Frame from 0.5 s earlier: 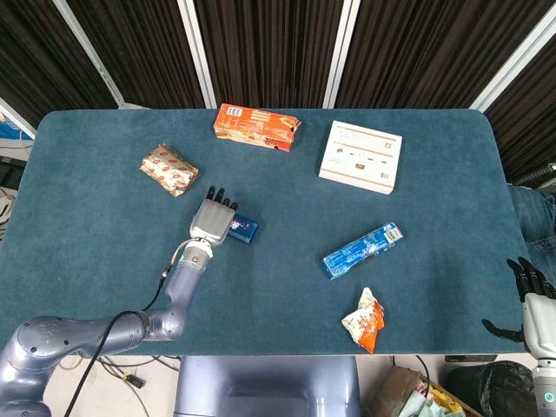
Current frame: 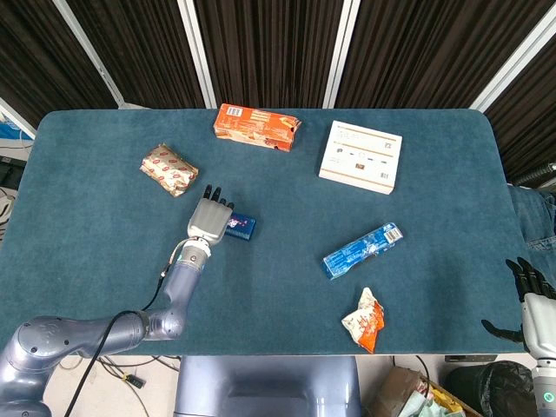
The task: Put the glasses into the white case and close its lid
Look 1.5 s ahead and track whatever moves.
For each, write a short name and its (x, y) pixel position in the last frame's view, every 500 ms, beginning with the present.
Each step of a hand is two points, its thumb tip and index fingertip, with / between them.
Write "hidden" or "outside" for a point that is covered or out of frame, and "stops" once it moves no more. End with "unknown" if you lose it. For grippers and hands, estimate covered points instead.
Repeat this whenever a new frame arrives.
left robot hand: (220, 231)/(232, 203) (219, 232)/(232, 202) (214, 229)/(231, 187) (148, 248)/(156, 198)

